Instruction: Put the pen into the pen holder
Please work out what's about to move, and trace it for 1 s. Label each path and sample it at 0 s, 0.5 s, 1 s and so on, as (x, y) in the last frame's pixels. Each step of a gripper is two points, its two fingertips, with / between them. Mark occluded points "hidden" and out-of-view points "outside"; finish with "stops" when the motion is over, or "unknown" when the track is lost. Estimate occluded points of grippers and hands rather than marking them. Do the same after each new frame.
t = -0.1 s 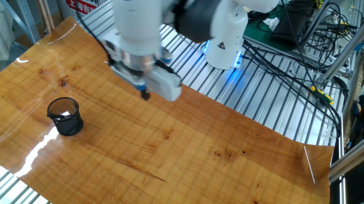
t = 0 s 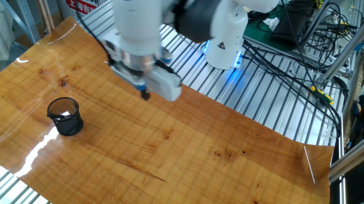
gripper: (144, 97)/(144, 97) (160, 101)/(160, 101) (166, 98)/(166, 98)

